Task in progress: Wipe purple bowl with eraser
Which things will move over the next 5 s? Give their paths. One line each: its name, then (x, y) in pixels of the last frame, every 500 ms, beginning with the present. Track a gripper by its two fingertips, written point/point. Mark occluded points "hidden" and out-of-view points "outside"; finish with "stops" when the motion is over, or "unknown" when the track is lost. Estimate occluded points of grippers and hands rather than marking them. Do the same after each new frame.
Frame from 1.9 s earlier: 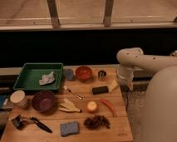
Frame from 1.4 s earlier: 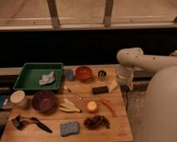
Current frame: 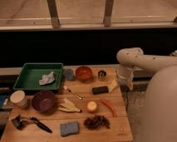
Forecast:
robot's right gripper: (110, 93)/(128, 90) (106, 89)/(121, 82) (104, 88)/(114, 76) (101, 89)/(111, 77) (98, 91)/(107, 79) (98, 92)/(106, 80) (98, 92)/(106, 81) (95, 95)/(103, 83) (95, 95)/(103, 83) (94, 96)/(101, 85) (96, 94)/(99, 89)

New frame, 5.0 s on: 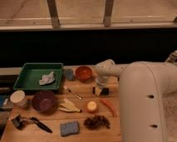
black eraser: (101, 91) (102, 88) (100, 83) (95, 80) (96, 82) (88, 86) (81, 89) (76, 91) (70, 95) (61, 98) (55, 96)
robot's right gripper: (96, 94)/(99, 89) (99, 88)/(100, 88) (98, 83)/(98, 83) (92, 81)/(92, 80) (93, 82)/(94, 82) (87, 87)/(88, 86) (76, 89)/(77, 89) (76, 89)/(77, 89) (68, 96)/(69, 96) (57, 99)/(58, 98) (49, 97)/(50, 96)

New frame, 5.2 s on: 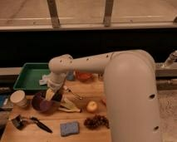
black eraser: (52, 96) (52, 97) (50, 97) (45, 97) (42, 98) (41, 97) (41, 97) (44, 98) (42, 99) (45, 100) (50, 101)
purple bowl: (44, 101) (44, 101) (44, 101) (43, 101) (43, 101) (43, 101) (43, 101) (44, 101) (43, 101) (45, 102) (49, 104)
robot's right gripper: (49, 97)/(50, 96) (51, 98)/(51, 97) (48, 99)/(49, 98) (43, 99)/(43, 98) (39, 100)/(40, 99) (39, 98)/(39, 97) (39, 98)/(39, 97) (41, 99)/(41, 98) (39, 99)/(40, 99) (40, 103)/(41, 102) (48, 102)/(49, 101)

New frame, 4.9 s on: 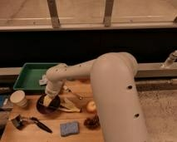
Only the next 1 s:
black eraser: (49, 102) (46, 99) (39, 101)
purple bowl: (48, 104) (48, 101) (46, 99)
robot's right gripper: (47, 103)/(48, 102) (45, 98)/(46, 98) (35, 102)/(35, 101)

